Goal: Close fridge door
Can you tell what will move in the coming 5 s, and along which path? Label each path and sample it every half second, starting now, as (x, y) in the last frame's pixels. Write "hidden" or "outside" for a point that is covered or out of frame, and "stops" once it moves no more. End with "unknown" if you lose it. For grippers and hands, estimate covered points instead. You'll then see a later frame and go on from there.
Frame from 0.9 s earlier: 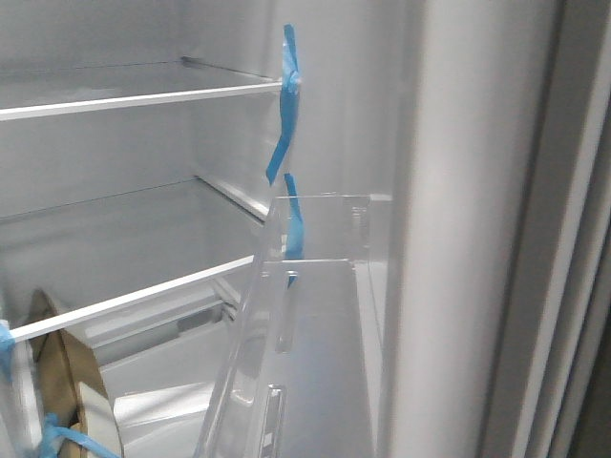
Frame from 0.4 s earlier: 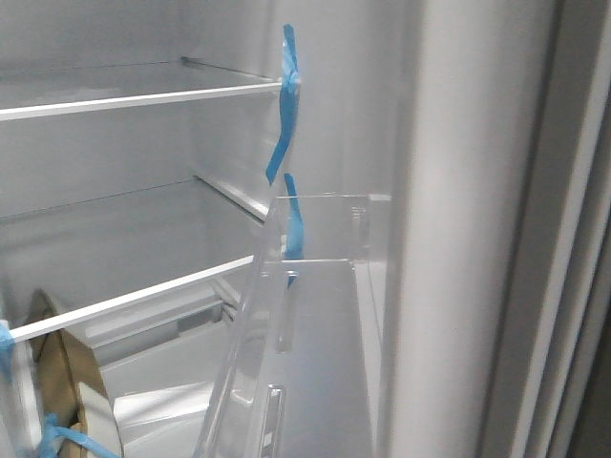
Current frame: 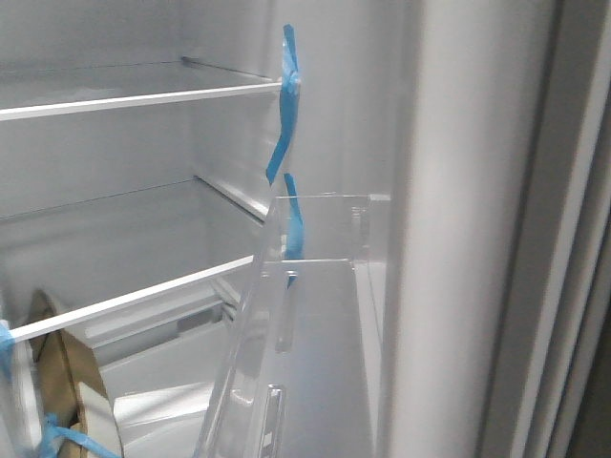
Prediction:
dark gray fridge door: (460, 250) (460, 250) (460, 250) (400, 242) (268, 227) (233, 226) (211, 225) stops

